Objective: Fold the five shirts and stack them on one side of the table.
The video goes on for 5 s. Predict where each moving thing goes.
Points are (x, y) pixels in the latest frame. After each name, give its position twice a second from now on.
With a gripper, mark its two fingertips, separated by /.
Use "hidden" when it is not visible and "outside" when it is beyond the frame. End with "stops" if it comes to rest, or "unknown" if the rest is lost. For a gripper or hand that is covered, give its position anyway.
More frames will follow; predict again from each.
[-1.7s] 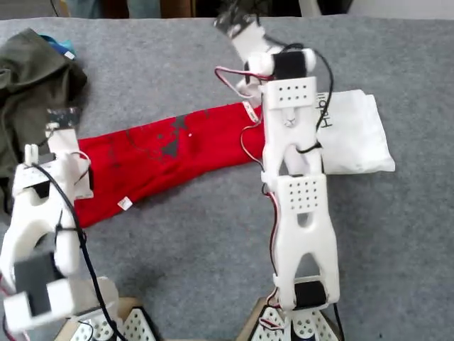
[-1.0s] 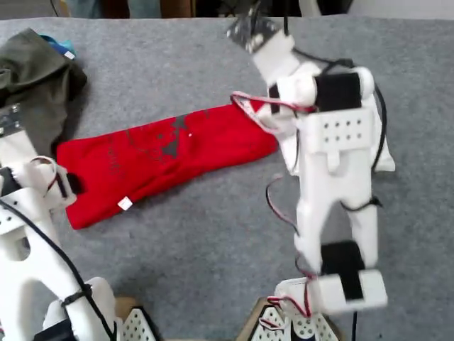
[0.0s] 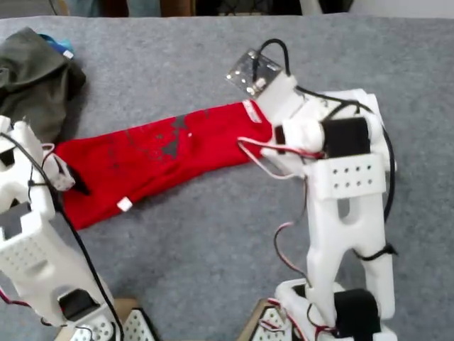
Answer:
red shirt: (162, 158) (158, 160) (169, 154) (189, 148) (204, 144) (210, 141) stops
left gripper: (70, 210)/(90, 195) (72, 201)/(79, 195) (94, 169)/(99, 167) (155, 153)/(160, 152) (197, 142)/(202, 142) (227, 138)/(233, 138) (204, 121)/(213, 119) (168, 100)/(182, 95) (131, 92)/(148, 85) (88, 134)/(103, 125) (99, 171)/(113, 161)
right gripper: (271, 158)/(267, 152) (273, 164)/(270, 157) (287, 160)/(283, 152) (350, 146)/(344, 137) (379, 145)/(374, 136) (383, 146)/(377, 136) (352, 144)/(347, 135) (313, 142)/(309, 133) (273, 141)/(268, 133) (225, 143)/(220, 137) (225, 118)/(220, 115)

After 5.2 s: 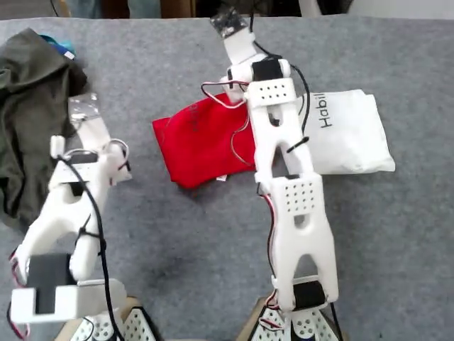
left gripper: (118, 185)/(131, 174) (122, 186)/(134, 175) (122, 186)/(134, 175) (129, 164)/(143, 153) (140, 144)/(154, 134) (160, 139)/(173, 132) (160, 134)/(172, 127) (149, 114)/(165, 108) (125, 123)/(141, 118) (125, 158)/(139, 153) (131, 172)/(144, 166)
right gripper: (238, 102)/(233, 99) (241, 104)/(234, 99) (245, 122)/(240, 119) (246, 108)/(240, 104) (248, 103)/(243, 97) (261, 136)/(256, 132) (279, 159)/(273, 156) (285, 131)/(279, 127) (279, 157)/(273, 153) (265, 168)/(258, 159) (250, 158)/(241, 140)

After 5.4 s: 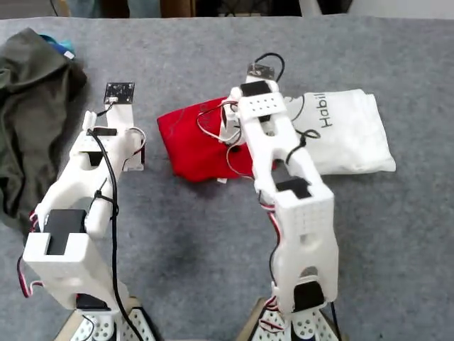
red shirt: (217, 139) (218, 139) (223, 138) (224, 137) (225, 136) (231, 124) (268, 96) (309, 85) (324, 107) (340, 129) (342, 134)
left gripper: (131, 172)/(144, 166) (131, 172)/(144, 166) (147, 144)/(162, 131) (164, 128)/(180, 115) (173, 125)/(182, 118) (179, 116)/(184, 112) (212, 99)/(217, 96) (242, 88)/(248, 83) (238, 91)/(247, 81) (233, 93)/(246, 79) (183, 91)/(196, 79)
right gripper: (238, 152)/(228, 126) (238, 151)/(231, 140) (244, 149)/(240, 145) (245, 149)/(241, 145) (245, 149)/(241, 145) (252, 136)/(248, 132) (297, 112)/(292, 107) (342, 100)/(338, 95) (356, 112)/(351, 107) (370, 125)/(365, 120) (372, 141)/(366, 134)

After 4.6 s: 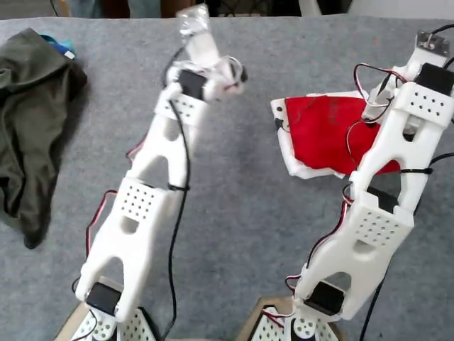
dark olive shirt: (33, 125) (33, 125) (33, 125) (33, 125) (33, 125) (33, 125) (32, 124) (36, 106) (96, 132) (149, 155) (160, 157)
royal blue shirt: (34, 131) (34, 131) (34, 131) (34, 131) (34, 131) (34, 131) (34, 131) hidden hidden (59, 151) (69, 148)
left gripper: (233, 94)/(246, 79) (170, 90)/(184, 79) (113, 71)/(127, 58) outside outside outside outside (17, 87)/(23, 84) (107, 134)/(120, 127) (122, 174)/(140, 160) (49, 181)/(61, 168)
right gripper: (372, 127)/(368, 122) (372, 144)/(366, 137) (389, 108)/(384, 101) (373, 122)/(368, 116) (358, 136)/(353, 131) (349, 92)/(344, 86) (351, 97)/(346, 91) (335, 97)/(329, 91) (307, 101)/(302, 94) (238, 125)/(230, 114) (157, 165)/(146, 151)

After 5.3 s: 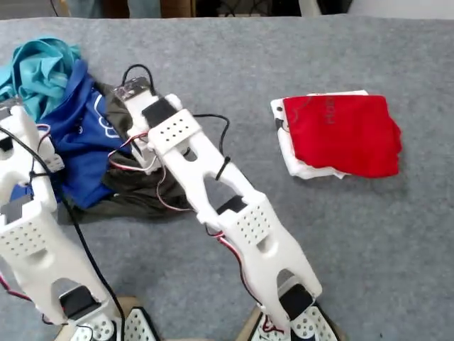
dark olive shirt: (157, 158) (145, 158) (166, 168) (186, 178) (206, 188) (206, 188) (200, 185) (156, 193) (135, 198) (121, 201) (117, 201)
royal blue shirt: (68, 149) (57, 139) (45, 140) (34, 141) (23, 142) (22, 145) stops
left gripper: (58, 181)/(64, 177) (13, 148)/(18, 144) (10, 127)/(18, 119) (7, 107)/(18, 94) (4, 87)/(18, 69) (127, 164)/(148, 155) (148, 192)/(157, 189) (87, 213)/(93, 210) (52, 221)/(61, 213) (26, 225)/(40, 211) (15, 223)/(32, 207)
right gripper: (150, 175)/(140, 163) (186, 155)/(181, 151) (212, 172)/(207, 168) (239, 190)/(232, 186) (265, 207)/(258, 203) (289, 181)/(281, 176) (294, 175)/(286, 170) (255, 169)/(246, 159) (201, 176)/(193, 166) (145, 186)/(139, 179) (132, 176)/(126, 171)

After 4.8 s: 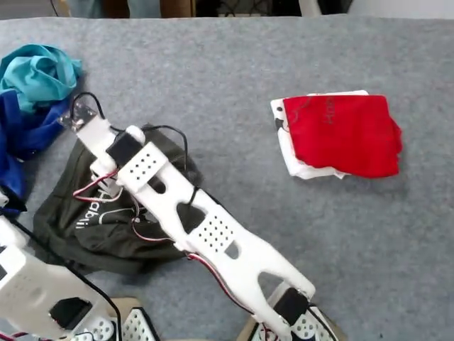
dark olive shirt: (113, 203) (122, 198) (132, 192) (142, 189) (142, 190) (141, 192) (139, 199) (141, 201) (135, 203) (124, 206) (121, 207)
left gripper: (10, 227)/(27, 210) (22, 216)/(40, 203) (40, 200)/(59, 190) (78, 166)/(97, 154) (95, 146)/(113, 135) (104, 146)/(113, 141) (92, 156)/(98, 153) (67, 167)/(72, 163) (39, 177)/(45, 174) (10, 189)/(15, 185) (3, 193)/(8, 189)
right gripper: (112, 192)/(106, 186) (161, 153)/(156, 148) (207, 126)/(201, 121) (235, 140)/(228, 132) (238, 138)/(228, 127) (214, 172)/(201, 161) (217, 197)/(203, 186) (258, 219)/(244, 206) (254, 214)/(240, 200) (215, 190)/(203, 179) (203, 185)/(197, 180)

